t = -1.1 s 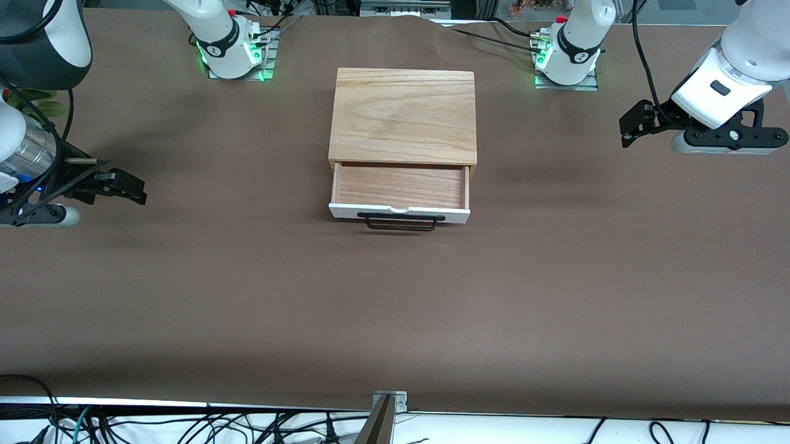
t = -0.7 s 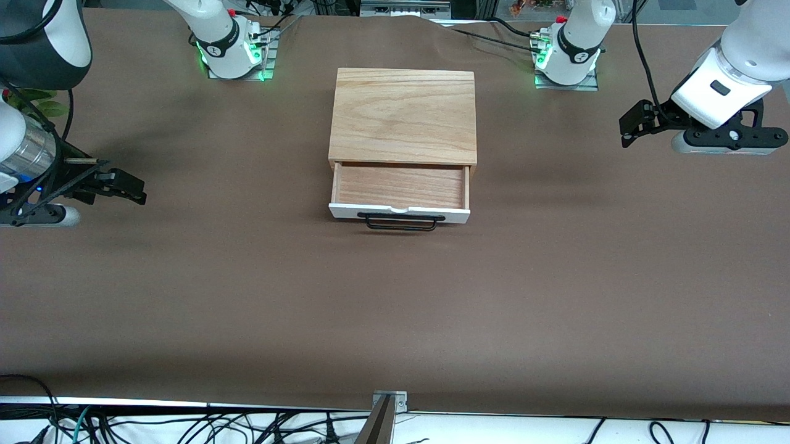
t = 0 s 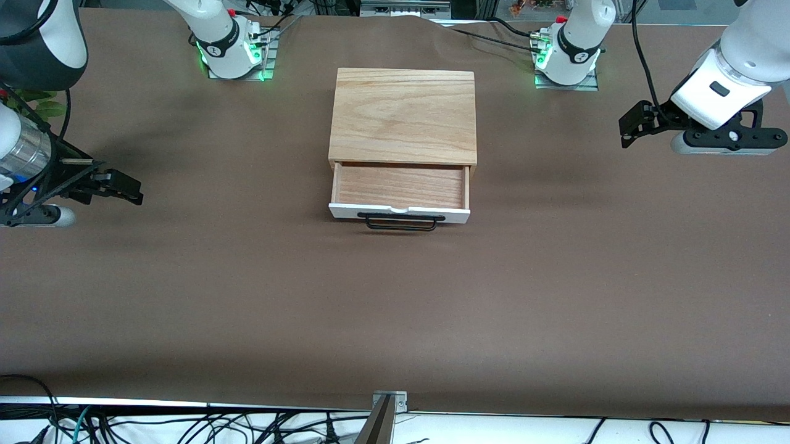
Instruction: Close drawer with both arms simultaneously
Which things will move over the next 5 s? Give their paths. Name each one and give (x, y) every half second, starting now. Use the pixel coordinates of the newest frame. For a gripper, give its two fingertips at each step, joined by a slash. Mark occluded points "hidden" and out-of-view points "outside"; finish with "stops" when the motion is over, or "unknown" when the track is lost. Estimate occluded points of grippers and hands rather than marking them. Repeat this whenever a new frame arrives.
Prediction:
robot's left gripper: (624, 143)/(675, 145) (622, 145)/(673, 146) (622, 145)/(672, 146) (621, 145)/(672, 146) (607, 148)/(657, 151) (538, 195)/(582, 205) (474, 234)/(509, 242) (427, 232)/(457, 242) (419, 225)/(448, 235) (420, 223)/(449, 232) (422, 214)/(451, 224)
robot's right gripper: (92, 200)/(139, 201) (92, 200)/(138, 201) (92, 200)/(138, 201) (92, 200)/(138, 201) (92, 200)/(139, 201) (146, 211)/(186, 209) (242, 226)/(275, 221) (299, 222)/(330, 216) (319, 219)/(349, 212) (329, 221)/(360, 213) (340, 218)/(371, 210)

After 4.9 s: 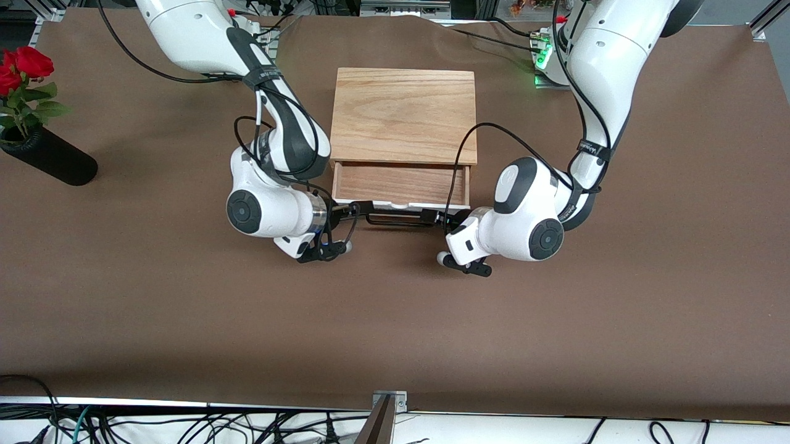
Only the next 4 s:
white-fronted wooden drawer: (401, 175) (401, 167) (402, 150) (402, 139) stops
robot's left gripper: (421, 216)/(451, 225) (422, 205)/(451, 215) (425, 193)/(453, 203) (430, 172)/(458, 183) (431, 168)/(459, 180) (473, 190)/(504, 202) (562, 200)/(607, 212) (619, 164)/(670, 172) (627, 158)/(677, 163)
robot's right gripper: (339, 219)/(369, 211) (344, 211)/(374, 202) (347, 194)/(377, 184) (349, 179)/(378, 168) (348, 179)/(378, 168) (331, 210)/(363, 199) (240, 243)/(278, 235) (136, 249)/(179, 250) (76, 227)/(125, 230)

